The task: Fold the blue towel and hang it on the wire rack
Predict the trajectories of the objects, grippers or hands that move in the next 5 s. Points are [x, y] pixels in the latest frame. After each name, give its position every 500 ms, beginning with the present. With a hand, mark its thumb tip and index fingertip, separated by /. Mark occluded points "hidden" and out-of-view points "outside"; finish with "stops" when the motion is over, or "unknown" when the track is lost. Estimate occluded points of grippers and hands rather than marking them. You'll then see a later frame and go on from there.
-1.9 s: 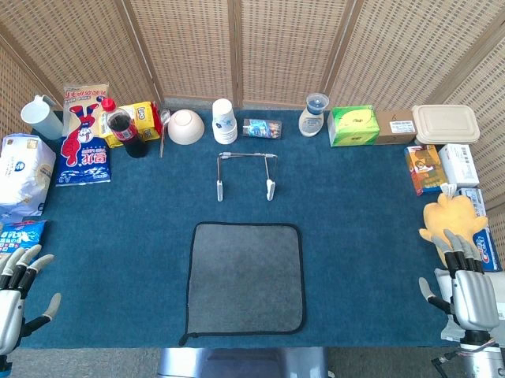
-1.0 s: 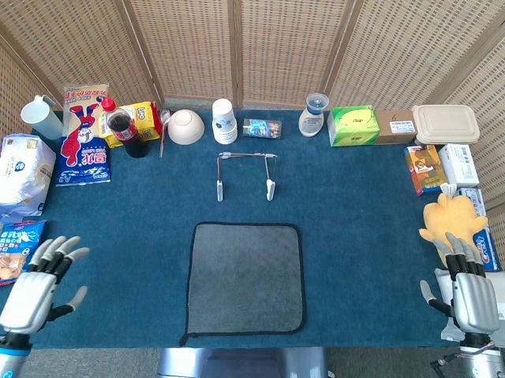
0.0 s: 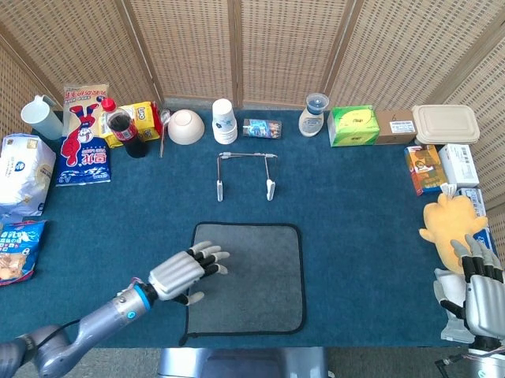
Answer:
left robot hand: [203, 295]/[227, 272] [228, 313]/[261, 285] [239, 326]/[272, 298] [243, 332]/[277, 306] [246, 335]/[280, 309] [249, 335]/[283, 310] [251, 328]/[284, 303] [250, 321]/[277, 299] [249, 317]/[264, 303] [248, 313]/[251, 308] [248, 298]/[251, 291]
right robot hand: [436, 283]/[452, 241] [449, 287]/[462, 242] [451, 285]/[468, 243] [452, 284]/[471, 243] stops

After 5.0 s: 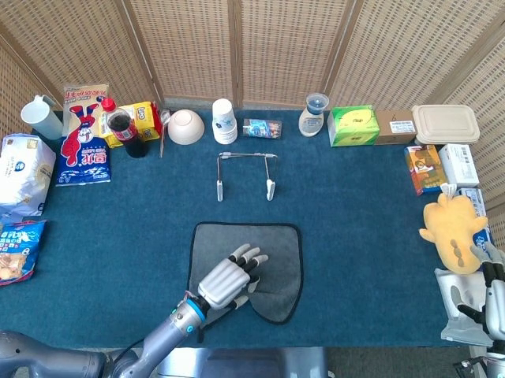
blue and grey towel: [245, 272] [246, 262] [246, 258] stops
left robot hand: [248, 298]/[251, 291] [248, 268]/[253, 259] [251, 256]/[257, 247] [252, 248]/[261, 237] [252, 245]/[267, 227] [252, 245]/[272, 218] [251, 248]/[273, 218] [251, 252]/[275, 220] [238, 270]/[264, 244] [215, 280]/[240, 255] [205, 280]/[228, 256]
right robot hand: [453, 287]/[471, 246] [455, 288]/[474, 250] [459, 289]/[478, 250] [461, 289]/[481, 250] [462, 289]/[481, 251] [463, 290]/[483, 252] [463, 290]/[483, 252] [460, 289]/[480, 250] [452, 287]/[471, 248] [446, 285]/[463, 245] [447, 286]/[463, 246]

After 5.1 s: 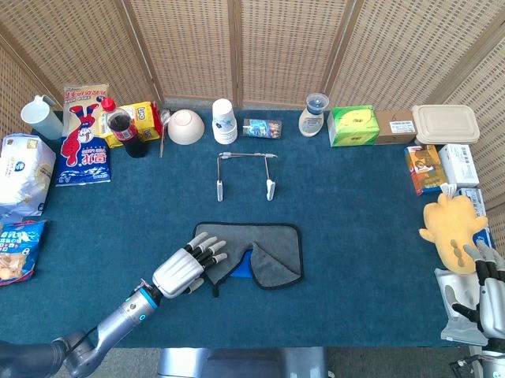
left robot hand: [204, 280]/[226, 256] [212, 277]/[233, 255] [217, 276]/[232, 258] [215, 272]/[225, 259] [212, 265]/[217, 257] [206, 253]/[208, 247] [204, 244]/[206, 236] [200, 238]/[201, 231] [197, 235]/[197, 228] [198, 233]/[202, 220] [200, 233]/[207, 209]
right robot hand: [447, 286]/[464, 246] [450, 287]/[468, 247] [453, 288]/[471, 248] [455, 289]/[473, 249] [456, 289]/[475, 249] stops

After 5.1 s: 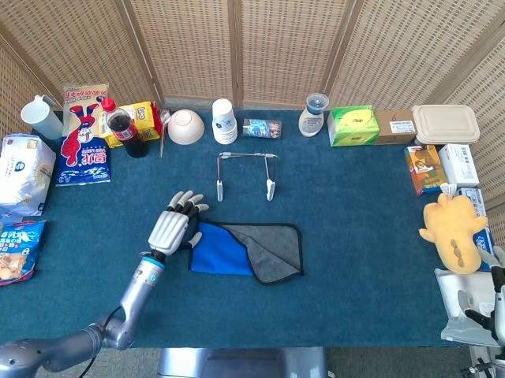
left robot hand: [200, 233]/[208, 206] [208, 242]/[218, 215] [208, 253]/[220, 227] [205, 258]/[218, 231] [200, 262]/[213, 235] [200, 262]/[213, 235] [177, 252]/[189, 221] [122, 260]/[129, 228] [108, 261]/[114, 228] stops
right robot hand: [460, 291]/[479, 250] [460, 291]/[479, 250] [461, 291]/[480, 251] [459, 291]/[479, 251] [458, 291]/[477, 251] [455, 289]/[474, 248] [418, 279]/[426, 236] [364, 278]/[355, 236] [320, 289]/[300, 248] [305, 287]/[280, 251] [297, 283]/[271, 249]

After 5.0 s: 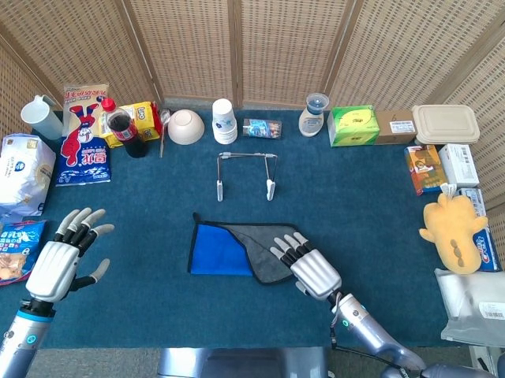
left robot hand: [107, 261]/[113, 227] [107, 260]/[112, 226] [107, 260]/[112, 226] [107, 261]/[112, 227] [107, 262]/[112, 228] [107, 262]/[111, 228] [104, 261]/[110, 228] [99, 261]/[107, 230] [95, 263]/[104, 234] [92, 260]/[103, 233] [131, 250]/[150, 224]
right robot hand: [297, 283]/[271, 249] [283, 282]/[256, 246] [279, 279]/[255, 240] [284, 270]/[266, 226] [290, 255]/[279, 212] [294, 246]/[286, 204] [302, 244]/[294, 202] [326, 247]/[320, 203] [360, 253]/[357, 208] [387, 266]/[388, 221] [397, 269]/[402, 224]

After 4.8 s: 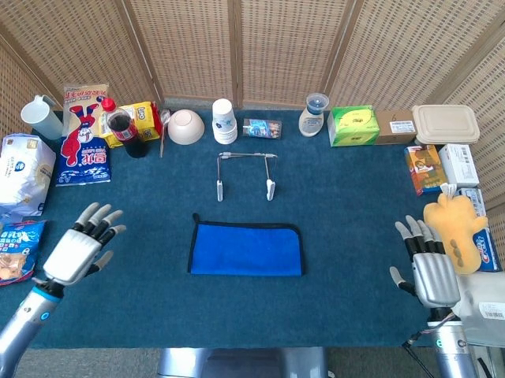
blue and grey towel: [246, 249] [246, 249] [246, 249] [246, 249] [247, 249] [248, 250] [249, 250] [246, 245] [221, 219] [234, 194] [247, 176]
left robot hand: [111, 252]/[125, 228] [161, 247]/[187, 219] [181, 249]/[209, 225] [191, 249]/[220, 227] [197, 248]/[227, 226] [201, 247]/[219, 234] [204, 244]/[213, 238] [203, 236]/[211, 230] [206, 207]/[212, 197] [220, 180]/[225, 167] [242, 158]/[245, 148]
right robot hand: [392, 268]/[396, 223] [403, 270]/[412, 224] [409, 272]/[420, 226] [413, 274]/[425, 228] [417, 275]/[431, 229] [419, 275]/[435, 229] [422, 275]/[440, 229] [427, 276]/[446, 231] [431, 278]/[452, 234] [437, 283]/[461, 241] [443, 287]/[468, 246]

